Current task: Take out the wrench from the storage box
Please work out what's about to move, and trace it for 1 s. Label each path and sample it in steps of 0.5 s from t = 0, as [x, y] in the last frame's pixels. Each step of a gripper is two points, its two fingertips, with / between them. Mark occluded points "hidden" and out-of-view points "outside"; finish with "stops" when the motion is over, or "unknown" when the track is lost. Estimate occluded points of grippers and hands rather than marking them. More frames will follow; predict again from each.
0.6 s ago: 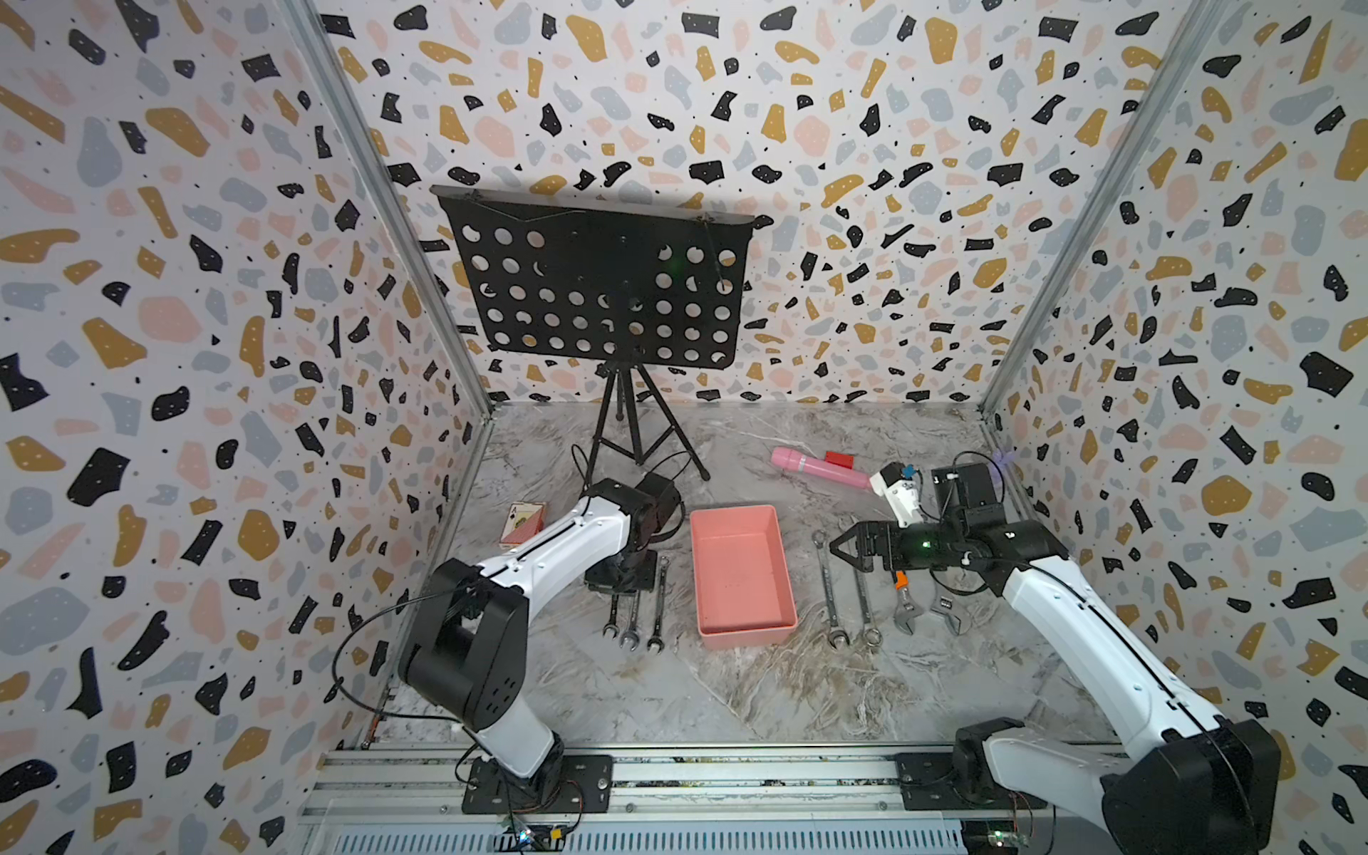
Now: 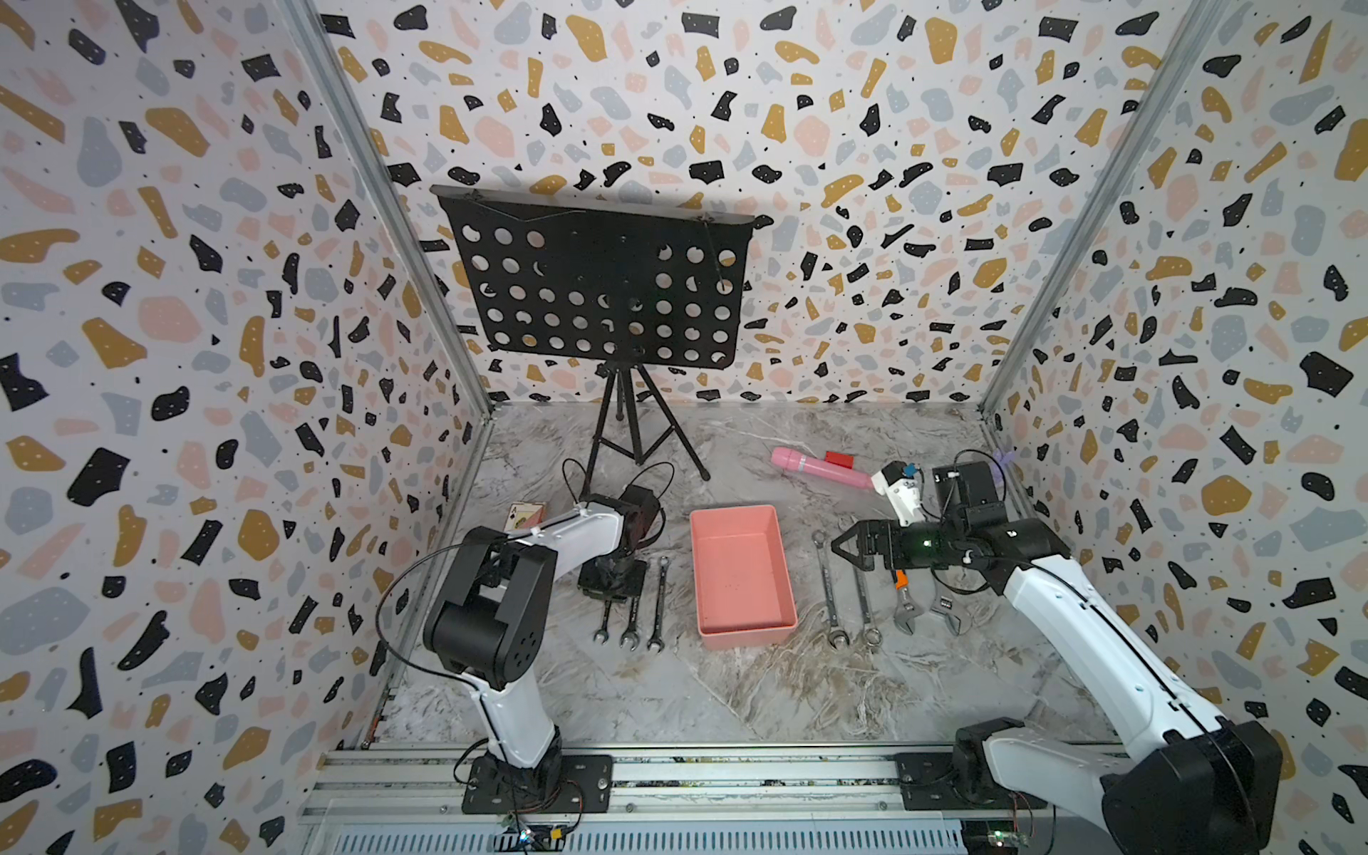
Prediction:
robot's left gripper: [606, 599]/[614, 600] [585, 557]/[627, 563] [549, 532]/[600, 532]
robot's right gripper: [833, 546]/[872, 545] [877, 528]/[922, 530] [946, 549]/[1001, 563]

